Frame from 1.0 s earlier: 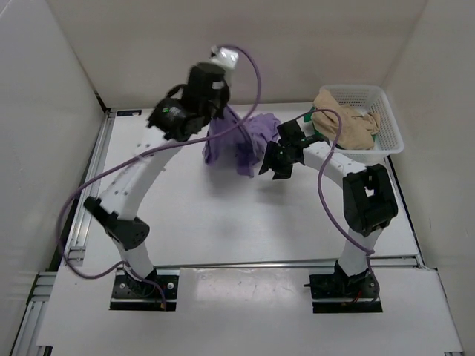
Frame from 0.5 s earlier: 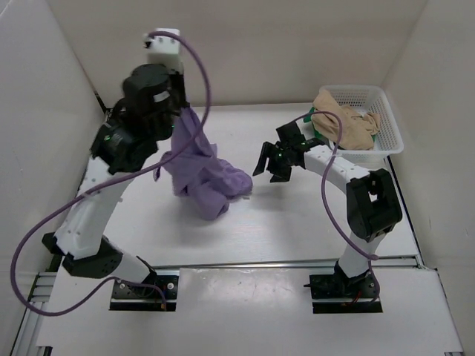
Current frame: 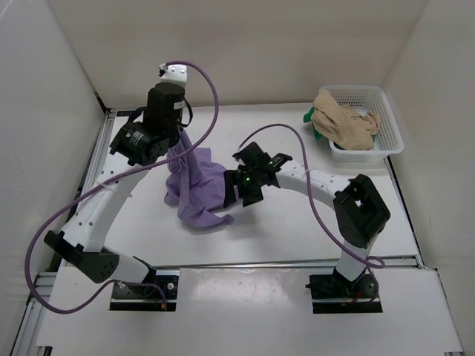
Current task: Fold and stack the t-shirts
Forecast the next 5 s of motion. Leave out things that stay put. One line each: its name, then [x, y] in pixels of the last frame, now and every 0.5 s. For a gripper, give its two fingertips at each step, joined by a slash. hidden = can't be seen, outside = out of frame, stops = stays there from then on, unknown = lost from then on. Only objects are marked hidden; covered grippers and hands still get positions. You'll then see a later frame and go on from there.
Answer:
purple t-shirt: [197, 185] [187, 185] [187, 185] [191, 173] [221, 116] [237, 152] [243, 138] [248, 118] [247, 117] [224, 178] [217, 191]
robot's left gripper: [166, 112]/[166, 112] [146, 121]/[146, 121] [141, 123]/[141, 123] [131, 123]/[131, 123] [134, 74]/[134, 74] [152, 173]/[152, 173] [143, 232]/[143, 232] [148, 68]/[148, 68] [144, 104]/[144, 104] [140, 216]/[140, 216] [134, 231]/[134, 231]
robot's right gripper: [225, 205]/[242, 204] [218, 215]/[237, 210] [215, 231]/[224, 225] [243, 185]/[243, 185] [313, 45]/[313, 45] [287, 178]/[287, 178] [292, 228]/[292, 228] [310, 86]/[310, 86] [301, 109]/[301, 109] [292, 227]/[292, 227] [290, 220]/[290, 220]

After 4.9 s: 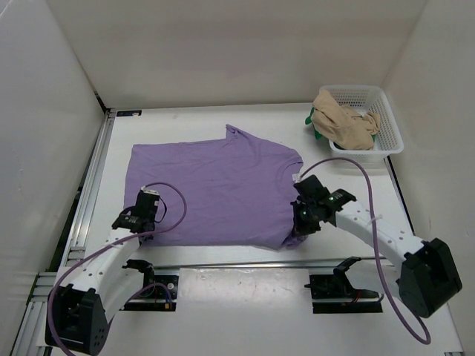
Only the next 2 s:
purple t-shirt: [217, 191] [217, 188] [217, 185] [216, 183] [215, 180]
robot's left gripper: [137, 234]/[137, 234] [131, 218]/[131, 218] [131, 213]/[131, 213] [132, 208]/[132, 208] [101, 197]/[123, 195]
robot's right gripper: [293, 234]/[293, 234] [278, 194]/[278, 194] [283, 176]/[283, 176] [279, 175]/[279, 175] [273, 166]/[292, 167]

